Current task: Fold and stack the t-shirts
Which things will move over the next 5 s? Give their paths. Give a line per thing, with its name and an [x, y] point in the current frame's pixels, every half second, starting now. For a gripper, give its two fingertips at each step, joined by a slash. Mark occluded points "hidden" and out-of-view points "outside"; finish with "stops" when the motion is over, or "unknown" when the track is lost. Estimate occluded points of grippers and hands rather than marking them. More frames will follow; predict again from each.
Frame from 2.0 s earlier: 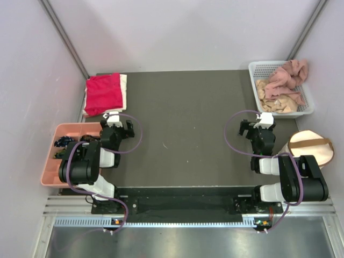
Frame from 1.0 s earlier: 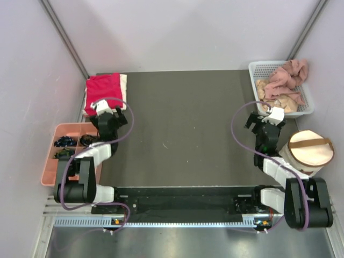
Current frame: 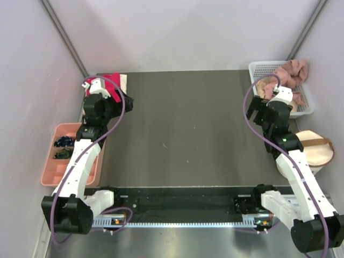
pink printed t-shirt: [286, 81] [286, 81] [286, 81] [286, 81] [286, 81] [286, 82] [283, 80] [219, 84] [221, 104] [198, 122] [210, 131]
robot's left gripper: [116, 105]/[132, 99] [130, 111]/[148, 110] [137, 127]/[155, 127] [136, 128]/[154, 129] [135, 129]/[153, 130] [135, 130]/[153, 131] [136, 131]/[154, 131] [134, 129]/[152, 130] [134, 132]/[152, 132] [133, 133]/[151, 133] [147, 141]/[163, 142]
robot's right gripper: [250, 108]/[270, 114] [248, 94]/[270, 98] [268, 80]/[288, 86] [265, 87]/[283, 91] [274, 85]/[290, 91] [279, 91]/[279, 91] [282, 65]/[282, 65] [207, 60]/[208, 60] [219, 66]/[219, 66] [193, 87]/[193, 87] [239, 98]/[239, 98]

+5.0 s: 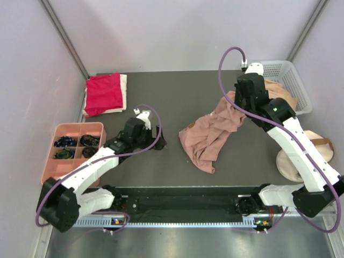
pink printed t-shirt: [211, 132] [212, 135] [210, 132] [195, 143] [183, 156] [184, 152] stops
robot's left gripper: [150, 142]/[166, 143] [173, 146]/[188, 149] [167, 137]/[184, 140] [131, 126]/[152, 123] [124, 129]/[145, 125] [141, 145]/[160, 144] [149, 166]/[166, 165] [154, 170]/[167, 170] [161, 170]/[161, 170] [159, 152]/[159, 152] [156, 152]/[156, 152]
robot's right gripper: [240, 98]/[240, 98] [237, 105]/[237, 105] [229, 91]/[229, 91] [175, 125]/[175, 125] [178, 134]/[197, 129] [212, 128]/[232, 129] [210, 136]/[229, 138] [209, 135]/[228, 138] [209, 137]/[228, 139] [209, 146]/[225, 149] [216, 155]/[229, 159]

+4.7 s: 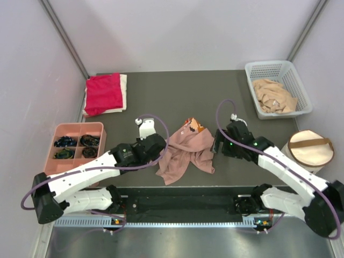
pink printed t-shirt: [185, 150] [185, 150] [185, 150] [184, 149] [184, 149] [190, 132] [193, 122] [196, 134] [198, 156] [192, 162] [191, 164]
robot's left gripper: [156, 149]/[156, 149] [155, 152]/[155, 152] [152, 153]/[152, 153] [149, 153]/[149, 153] [147, 150]/[147, 150] [141, 114]/[141, 114] [117, 102]/[117, 102] [129, 126]/[129, 126] [140, 163]/[140, 163] [137, 169]/[153, 165] [144, 165]/[157, 163]
robot's right gripper: [212, 149]/[228, 153] [216, 157]/[228, 161] [210, 154]/[221, 158] [209, 155]/[214, 157] [214, 143]/[215, 143] [242, 96]/[242, 96] [277, 73]/[277, 73] [265, 112]/[265, 112] [254, 147]/[254, 147] [244, 153]/[244, 153] [241, 152]/[241, 152]

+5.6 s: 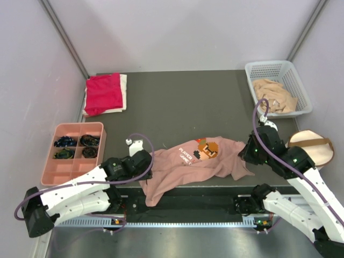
pink printed t-shirt: [191, 164] [191, 164] [191, 164] [191, 163] [189, 155] [188, 149] [187, 150] stops
robot's left gripper: [143, 174]/[151, 173] [147, 174]/[155, 173] [145, 175]/[153, 174] [149, 175]/[149, 175] [149, 134]/[149, 134] [140, 103]/[140, 103] [134, 97]/[134, 97] [143, 120]/[143, 120] [142, 127]/[142, 127] [146, 129]/[146, 129] [146, 130]/[146, 130]
robot's right gripper: [240, 154]/[240, 154] [240, 155]/[240, 155] [239, 155]/[239, 155] [239, 155]/[239, 155] [242, 141]/[242, 141] [259, 99]/[259, 99] [265, 96]/[265, 96] [220, 141]/[220, 141] [204, 141]/[219, 140] [217, 161]/[232, 162] [214, 157]/[224, 158]

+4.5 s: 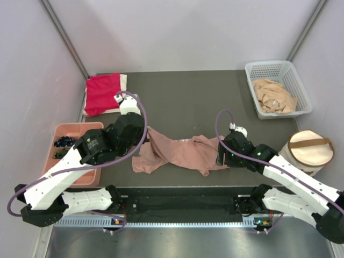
pink printed t-shirt: [187, 153] [187, 153] [187, 153] [188, 152] [191, 151] [192, 151] [200, 145] [199, 133] [203, 152] [197, 157] [196, 79]
robot's left gripper: [146, 129]/[146, 129] [146, 130]/[146, 130] [146, 131]/[146, 131] [144, 132]/[144, 132] [144, 132]/[144, 132] [142, 131]/[142, 131] [131, 119]/[131, 119] [135, 112]/[135, 112] [140, 139]/[140, 139] [155, 111]/[155, 111] [134, 31]/[134, 31]
robot's right gripper: [217, 160]/[231, 162] [214, 157]/[224, 158] [215, 155]/[222, 156] [218, 156]/[218, 156] [229, 136]/[229, 136] [240, 142]/[240, 142] [282, 108]/[282, 108] [256, 68]/[256, 68] [271, 121]/[271, 121] [233, 96]/[233, 96] [265, 18]/[265, 18]

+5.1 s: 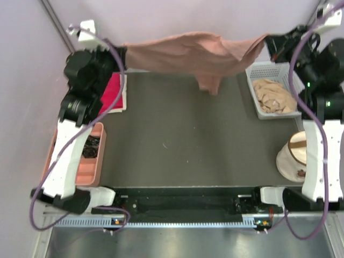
pink printed t-shirt: [196, 56] [189, 94] [185, 114] [186, 115] [187, 119] [188, 122] [188, 124] [189, 129] stops
robot's left gripper: [125, 47]/[125, 47] [133, 143]/[133, 143] [124, 139]/[124, 139] [123, 144]/[123, 144] [123, 150]/[123, 150] [121, 153]/[121, 153] [122, 154]/[122, 154] [121, 154]/[121, 154] [124, 156]/[124, 156] [128, 166]/[129, 165] [124, 170]/[130, 162]
robot's right gripper: [265, 35]/[265, 35] [235, 134]/[235, 134] [240, 135]/[240, 135] [243, 146]/[243, 146] [246, 159]/[246, 159] [252, 166]/[252, 166] [256, 165]/[256, 165] [254, 160]/[262, 165] [249, 148]/[257, 153] [247, 142]/[256, 147] [245, 142]/[254, 147]

